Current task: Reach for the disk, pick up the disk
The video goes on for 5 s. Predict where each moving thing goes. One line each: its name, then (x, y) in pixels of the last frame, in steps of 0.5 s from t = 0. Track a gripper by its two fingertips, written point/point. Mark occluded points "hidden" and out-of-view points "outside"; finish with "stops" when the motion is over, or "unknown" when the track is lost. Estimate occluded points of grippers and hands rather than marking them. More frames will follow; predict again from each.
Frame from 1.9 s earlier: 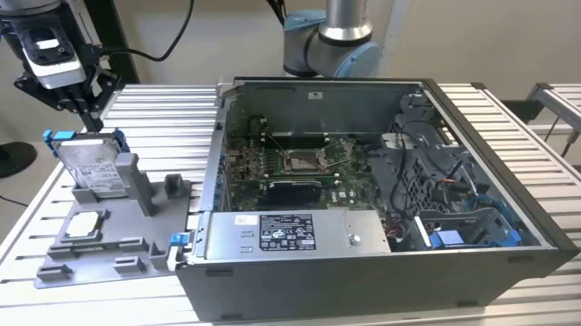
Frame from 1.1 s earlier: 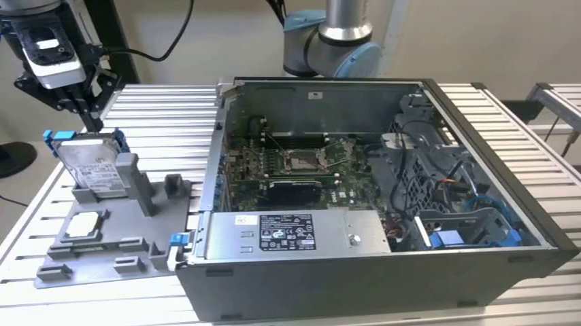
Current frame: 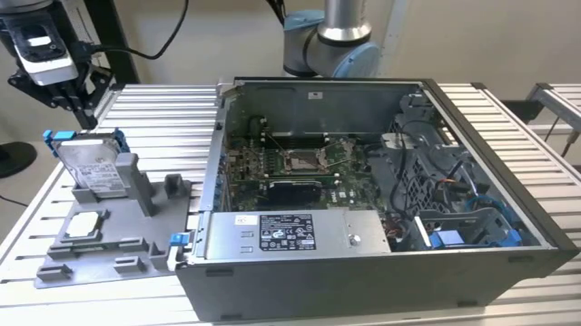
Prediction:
gripper: (91, 126)/(91, 126) (79, 125)/(79, 125) (65, 125)/(65, 125) (55, 125)/(55, 125) stops

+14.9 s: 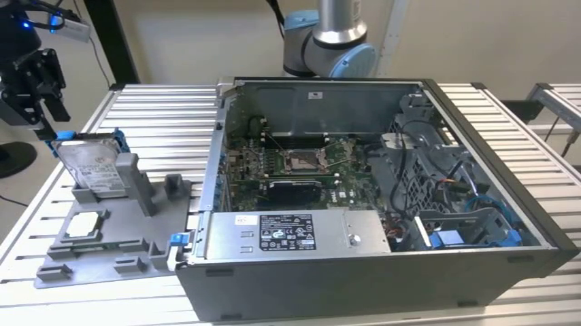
gripper: (56, 129)/(56, 129) (56, 129)/(56, 129) (60, 116)/(47, 136) (64, 106)/(40, 140) (65, 108)/(41, 142) (67, 112)/(44, 146) (68, 115)/(46, 149) (69, 118)/(47, 152) (70, 121)/(49, 156) (72, 124)/(51, 159) (73, 128)/(54, 163)

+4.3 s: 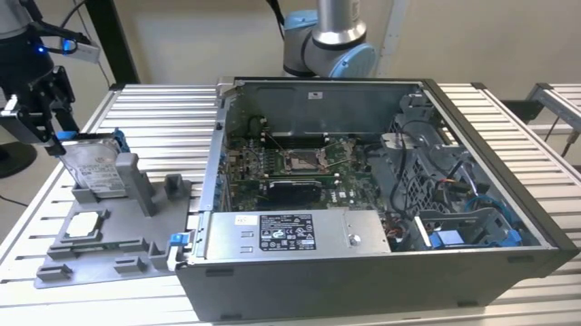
gripper: (71, 123)/(51, 158) (73, 126)/(53, 161) (75, 130)/(55, 165) (76, 133)/(58, 168) (78, 136)/(59, 171) (79, 138)/(61, 173) (79, 138)/(61, 173) (79, 138)/(61, 173) (74, 161)/(74, 161) stops

